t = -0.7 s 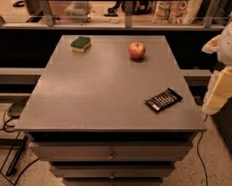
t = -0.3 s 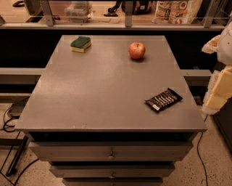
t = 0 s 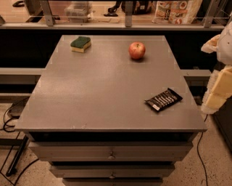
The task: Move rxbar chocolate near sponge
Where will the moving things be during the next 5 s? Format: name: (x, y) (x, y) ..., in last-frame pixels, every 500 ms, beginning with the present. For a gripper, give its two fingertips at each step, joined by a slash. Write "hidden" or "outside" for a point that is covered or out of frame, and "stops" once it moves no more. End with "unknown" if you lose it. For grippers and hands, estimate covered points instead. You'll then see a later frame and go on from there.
black rxbar chocolate bar: (163, 100) (163, 100) (163, 100) (163, 100) (163, 100) (163, 100) (163, 100) (163, 100) (161, 101) (157, 102) (149, 90)
robot gripper: (206, 110)/(202, 49) (197, 108)/(192, 49) (190, 106)/(185, 50) (184, 105)/(181, 53) (178, 106)/(178, 58) (172, 109)/(175, 66) (167, 115)/(171, 75) (164, 117)/(167, 82) (161, 114)/(163, 89) (157, 109)/(158, 93) (150, 95)/(150, 80)

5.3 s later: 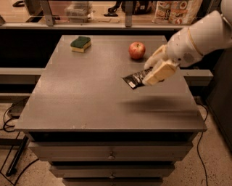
black rxbar chocolate bar: (143, 78) (140, 56) (134, 48) (122, 38) (109, 25) (104, 24) (100, 27) (96, 34) (94, 41) (94, 42) (96, 46)
robot gripper: (145, 82)/(145, 67) (142, 60)/(143, 44) (135, 52)/(138, 37) (124, 42)/(128, 28) (111, 30)/(117, 17) (106, 28)/(112, 17) (101, 31)/(106, 21) (96, 36)/(102, 27) (93, 43)/(100, 35) (93, 43)/(99, 36) (90, 47)/(99, 37)

